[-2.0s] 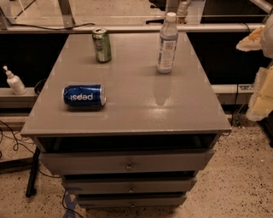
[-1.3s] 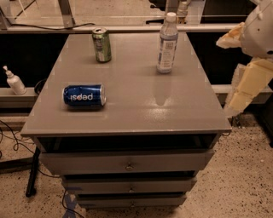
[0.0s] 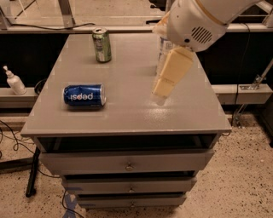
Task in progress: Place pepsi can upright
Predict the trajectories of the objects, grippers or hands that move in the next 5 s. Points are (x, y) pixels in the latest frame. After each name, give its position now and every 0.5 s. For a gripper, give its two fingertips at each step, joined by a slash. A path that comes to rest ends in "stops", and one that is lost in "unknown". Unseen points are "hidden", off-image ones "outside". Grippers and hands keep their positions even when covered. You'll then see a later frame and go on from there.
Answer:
blue pepsi can: (84, 95) (84, 95) (84, 95) (84, 95) (84, 95) (84, 95) (84, 95) (85, 95) (88, 93) (88, 84) (91, 73)
robot gripper: (157, 103)/(153, 31) (135, 101)/(133, 39) (113, 99)/(114, 47) (95, 100)/(98, 55) (86, 106)/(90, 62) (78, 111)/(83, 67) (71, 114)/(78, 72) (74, 111)/(79, 81) (78, 105)/(82, 83) (78, 95)/(83, 74) (80, 83)/(87, 62)

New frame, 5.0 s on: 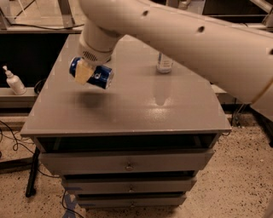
blue pepsi can: (91, 73) (95, 59) (95, 47) (94, 47) (96, 49) (103, 52) (118, 57) (128, 62) (137, 67) (145, 75) (149, 78)
robot gripper: (80, 83)/(87, 62) (83, 65)/(92, 45) (81, 51)/(90, 32) (81, 51)/(90, 31) (83, 53)/(91, 32) (91, 56)/(99, 35) (105, 62)/(113, 41) (118, 67)/(124, 46) (128, 71)/(134, 51) (137, 79)/(142, 59) (141, 82)/(147, 63)

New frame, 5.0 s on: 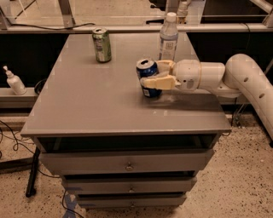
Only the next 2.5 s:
robot gripper: (141, 82)/(147, 63) (141, 83)/(148, 64) (147, 88)/(152, 63) (160, 88)/(166, 55) (186, 74)/(195, 32) (212, 60)/(223, 9)

